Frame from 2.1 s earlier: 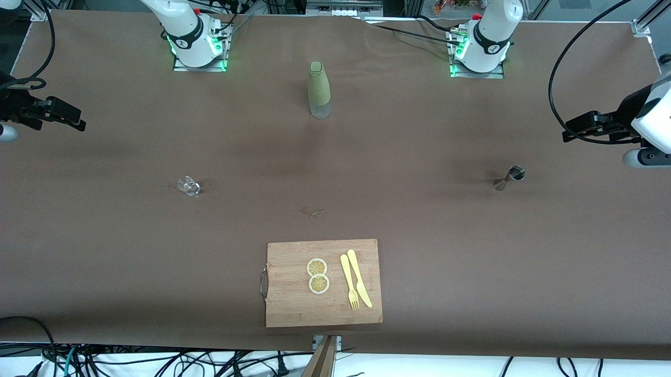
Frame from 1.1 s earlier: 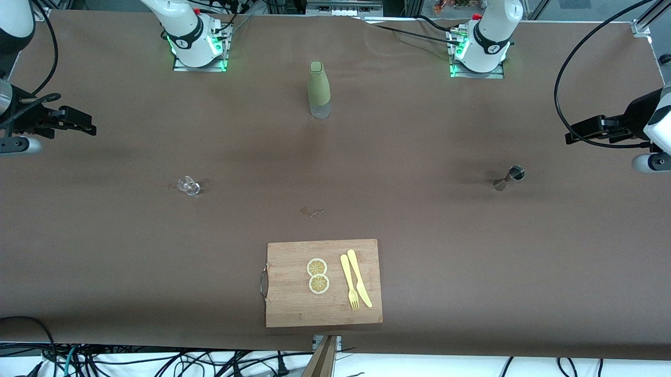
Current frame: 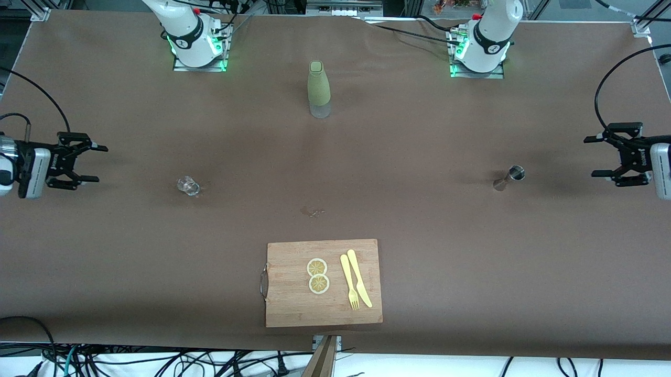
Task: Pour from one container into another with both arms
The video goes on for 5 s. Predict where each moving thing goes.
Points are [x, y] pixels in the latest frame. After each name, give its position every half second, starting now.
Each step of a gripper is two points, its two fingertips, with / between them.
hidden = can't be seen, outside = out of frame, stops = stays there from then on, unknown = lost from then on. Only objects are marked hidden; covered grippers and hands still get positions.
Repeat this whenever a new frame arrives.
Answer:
small clear glass cup: [189, 186] [189, 186] [189, 186] [189, 186] [189, 186] [190, 181] [196, 186] [216, 191] [246, 195] [281, 198] [308, 201]
metal jigger: [510, 178] [510, 178] [510, 178] [510, 178] [510, 178] [510, 178] [510, 178] [509, 177] [498, 180] [479, 184] [437, 192]
robot's left gripper: [585, 141]/[592, 172] [562, 150]/[562, 181] [539, 157]/[540, 185] [519, 161]/[522, 187] [507, 166]/[511, 192] [506, 166]/[509, 192] [505, 168]/[508, 191] [503, 173]/[505, 186] [499, 176]/[500, 182] [480, 181]/[481, 186] [432, 193]/[431, 199]
robot's right gripper: [98, 178]/[107, 150] [131, 194]/[134, 165] [165, 194]/[170, 168] [192, 199]/[198, 174] [199, 198]/[204, 176] [208, 186]/[208, 183] [213, 188]/[213, 185] [241, 192]/[241, 188] [262, 198]/[261, 194] [299, 201]/[298, 196] [323, 206]/[324, 201]

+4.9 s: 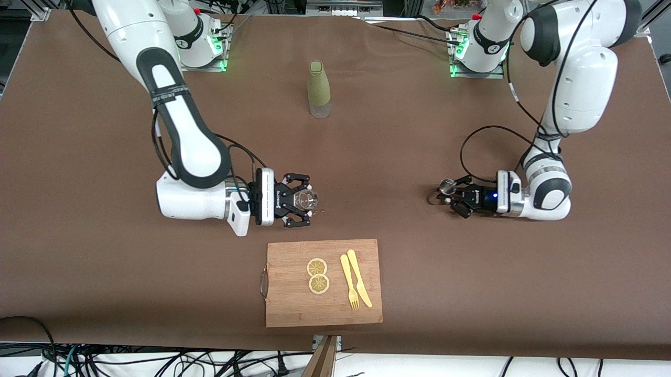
small clear glass cup: [306, 200] [321, 207] [329, 206] [333, 201] [327, 194] [320, 194] stops
metal jigger: [442, 192] [396, 196] [368, 197] [349, 194] [341, 195] [341, 195] [338, 193] stops
robot's left gripper: [436, 191]/[436, 197] [393, 199]/[393, 205] [359, 195]/[358, 201] [343, 193]/[342, 199] [339, 193]/[338, 200] [338, 193]/[338, 200] [335, 192]/[335, 198] stops
robot's right gripper: [322, 204]/[322, 200] [331, 219]/[332, 214] [345, 214]/[346, 210] [344, 209]/[345, 205] [335, 206]/[336, 202] [327, 205]/[327, 201] [330, 204]/[330, 200] [327, 205]/[328, 201] stops

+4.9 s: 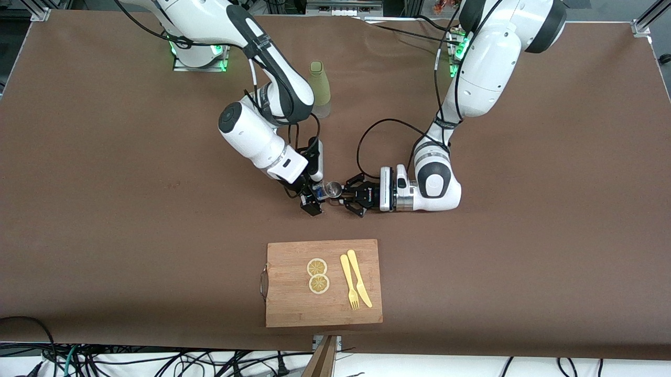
small clear glass cup: [323, 191] [320, 191] [304, 189] [274, 194] [212, 204] [188, 202] stops
metal jigger: [333, 194] [334, 194] [335, 195] [365, 203] [443, 199] [502, 189] [520, 181] stops
robot's left gripper: [332, 193]/[331, 199] [332, 193]/[331, 199] [333, 195]/[333, 201] [362, 203]/[362, 209] [438, 197]/[438, 203] [496, 188]/[496, 194] [519, 180]/[520, 186] [513, 178]/[513, 184] [514, 175]/[516, 192] [540, 174]/[536, 201] [568, 170]/[568, 197]
robot's right gripper: [324, 206]/[324, 203] [322, 202]/[322, 199] [309, 200]/[309, 196] [285, 202]/[286, 198] [227, 211]/[228, 207] [207, 209]/[207, 205] [205, 210]/[206, 206] [196, 219]/[201, 197] [185, 211]/[189, 184] [160, 198]/[161, 171] [129, 197]/[128, 167]

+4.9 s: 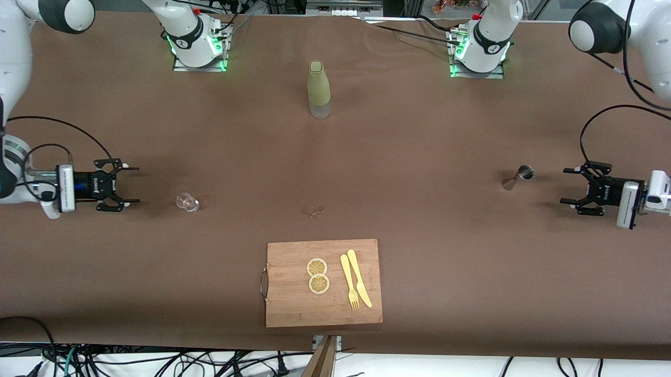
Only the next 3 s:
robot's left gripper: [564, 171]/[562, 199] [565, 165]/[573, 187] [536, 158]/[556, 170] [529, 148]/[565, 162] [560, 139]/[600, 146] [554, 137]/[598, 142] [555, 138]/[598, 142]
robot's right gripper: [139, 199]/[138, 170] [110, 188]/[111, 158] [78, 168]/[89, 139] [43, 136]/[73, 119] [44, 111]/[86, 112] [41, 122]/[79, 125] [50, 125]/[91, 127]

